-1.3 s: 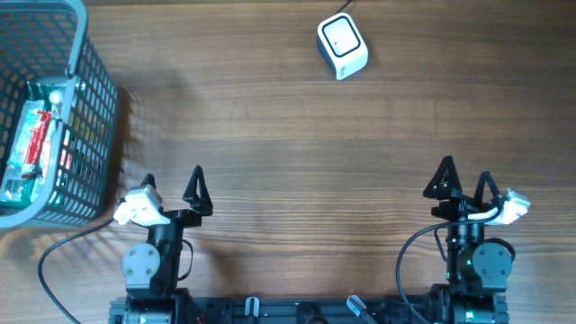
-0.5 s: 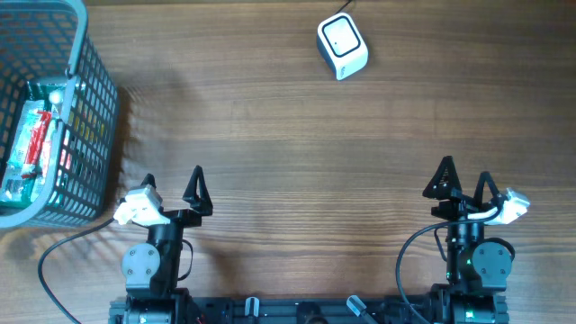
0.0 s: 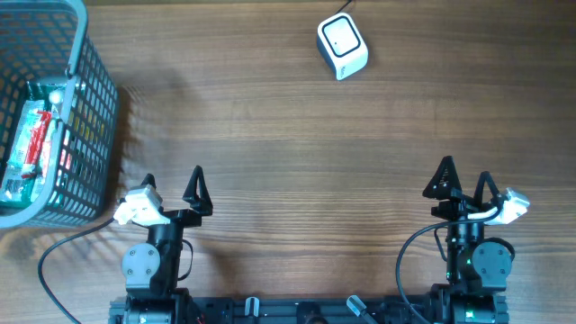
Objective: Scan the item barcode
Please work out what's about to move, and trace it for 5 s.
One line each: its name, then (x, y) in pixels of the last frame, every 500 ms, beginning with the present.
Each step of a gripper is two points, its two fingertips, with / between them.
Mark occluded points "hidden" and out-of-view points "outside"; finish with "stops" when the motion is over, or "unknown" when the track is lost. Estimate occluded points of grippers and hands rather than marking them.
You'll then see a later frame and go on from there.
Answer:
robot's left gripper: (154, 175)/(195, 168) (154, 175)/(195, 168) (154, 175)/(195, 168) (154, 175)/(195, 168) (154, 175)/(195, 168) (133, 161)/(187, 181) (56, 190)/(134, 227) (69, 77)/(144, 82) (129, 44)/(185, 36) (102, 36)/(162, 23) outside/(34, 20)

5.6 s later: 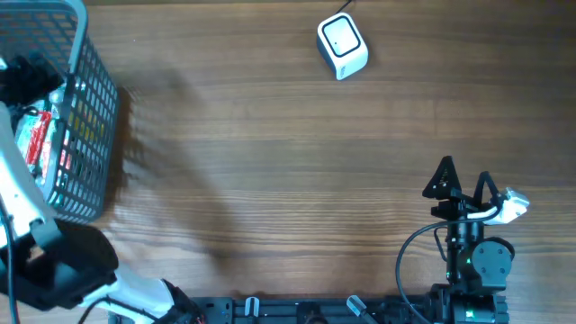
yellow bottle with silver cap: (72, 115) (76, 117) (77, 118) (77, 118) (69, 110) (28, 68) (34, 42) (124, 58) (237, 104) (311, 131) hidden
robot's left gripper: (7, 106)/(52, 77) (27, 107)/(68, 85) (42, 113)/(80, 93) (65, 120)/(89, 108) (66, 111)/(80, 104) (8, 62)/(25, 54) outside (125, 51)/(139, 48) (250, 87)/(263, 86) (307, 105)/(319, 104) (332, 112)/(343, 112)

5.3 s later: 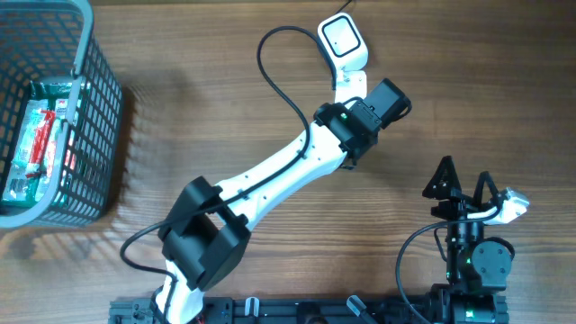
robot's left gripper: (343, 119)/(353, 119) (343, 122)/(353, 122) (339, 127)/(354, 127) (327, 139)/(370, 140) (327, 129)/(375, 132) (285, 82)/(338, 82) (123, 49)/(175, 21) (13, 94)/(54, 48) outside/(17, 97) (25, 171)/(51, 128) (46, 177)/(73, 138)

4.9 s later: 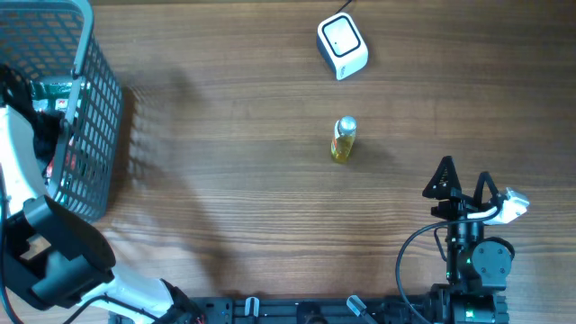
small jar with green lid: hidden hidden hidden hidden hidden (164, 72) (275, 135) (282, 159) stops
pink tissue pack: (61, 158) (63, 162) hidden hidden hidden (106, 59) hidden hidden hidden (282, 152) (282, 152)
robot's left gripper: (45, 178)/(72, 138) (57, 183)/(83, 146) (62, 177)/(82, 149) (71, 175)/(83, 156) (25, 134)/(38, 112) (140, 84)/(163, 70) (261, 139)/(282, 134) (266, 159)/(301, 151) (253, 137)/(299, 130) (213, 131)/(232, 125) (240, 145)/(240, 145)

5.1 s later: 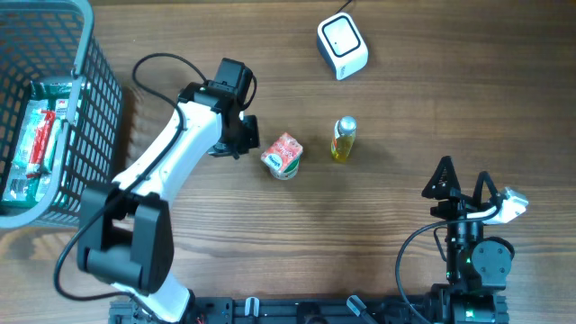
small jar with green lid: (284, 161) (284, 161) (284, 161) (287, 161) (296, 162) stops
pink tissue pack: (282, 152) (282, 152) (284, 153) (287, 154) (298, 155) (301, 156) (301, 156) (301, 156) (301, 156) hidden hidden
robot's left gripper: (244, 148)/(244, 148) (260, 153)/(260, 153) (263, 156)/(263, 156) (265, 161)/(266, 161) (280, 169)/(280, 169) (274, 163)/(275, 163) (268, 142)/(283, 141) (282, 154)/(297, 155) (281, 159)/(304, 161) (282, 159)/(311, 167) (281, 155)/(309, 163)

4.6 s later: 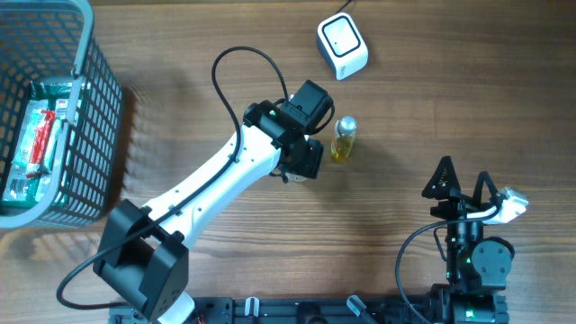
robot's left gripper: (281, 157)/(311, 165) (282, 156)/(309, 163) (284, 154)/(310, 161) (287, 156)/(308, 162) (290, 157)/(305, 162) (291, 158)/(303, 161) (283, 156)/(312, 163) (286, 157)/(308, 163) (287, 155)/(299, 158) (246, 143)/(260, 144) (253, 167)/(265, 167)

